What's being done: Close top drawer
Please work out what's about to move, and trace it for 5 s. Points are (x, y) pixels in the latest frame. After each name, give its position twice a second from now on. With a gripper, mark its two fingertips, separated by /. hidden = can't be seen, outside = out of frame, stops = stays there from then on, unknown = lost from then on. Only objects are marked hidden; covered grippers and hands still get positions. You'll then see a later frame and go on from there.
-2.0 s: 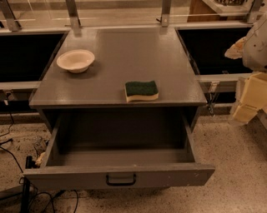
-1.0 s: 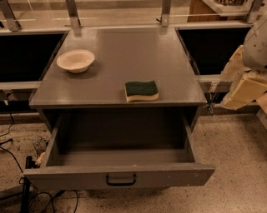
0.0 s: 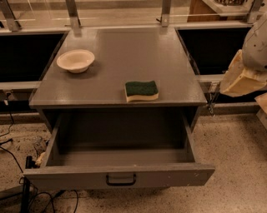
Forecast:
robot gripper: (220, 88)/(220, 92) (223, 91)/(223, 95) (229, 104)/(228, 108) (232, 126)/(232, 131) (234, 146)/(234, 152) (231, 149)/(230, 154) (221, 160)/(221, 165) (211, 175)/(210, 180) (203, 188)/(203, 193) (198, 197)/(199, 202) (194, 200)/(195, 205)

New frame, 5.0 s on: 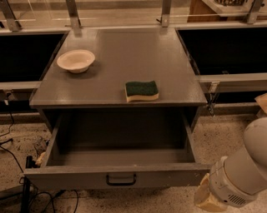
gray top drawer: (120, 149) (120, 149) (120, 149) (120, 149) (120, 149) (120, 149) (120, 149) (121, 132) stops
robot gripper: (194, 200)/(195, 205) (188, 200)/(189, 204) (181, 195)/(182, 199) (175, 188)/(175, 192) (172, 186)/(172, 189) (172, 186)/(172, 189) (174, 179)/(173, 199) (181, 159)/(177, 211) (178, 168)/(174, 206) (174, 178)/(172, 197) (172, 182)/(172, 191)

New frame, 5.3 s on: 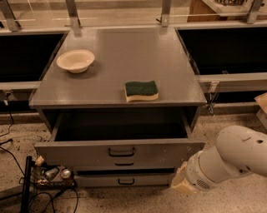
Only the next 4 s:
gray top drawer: (121, 132) (121, 132) (121, 132) (121, 132) (121, 132) (121, 131) (121, 127) (121, 123) (121, 119)
robot gripper: (171, 184)/(171, 187) (169, 175)/(169, 177) (168, 168)/(168, 171) (165, 163)/(164, 165) (156, 155)/(156, 157) (155, 153)/(155, 155) (159, 148)/(153, 160) (164, 140)/(150, 167) (170, 133)/(146, 174)

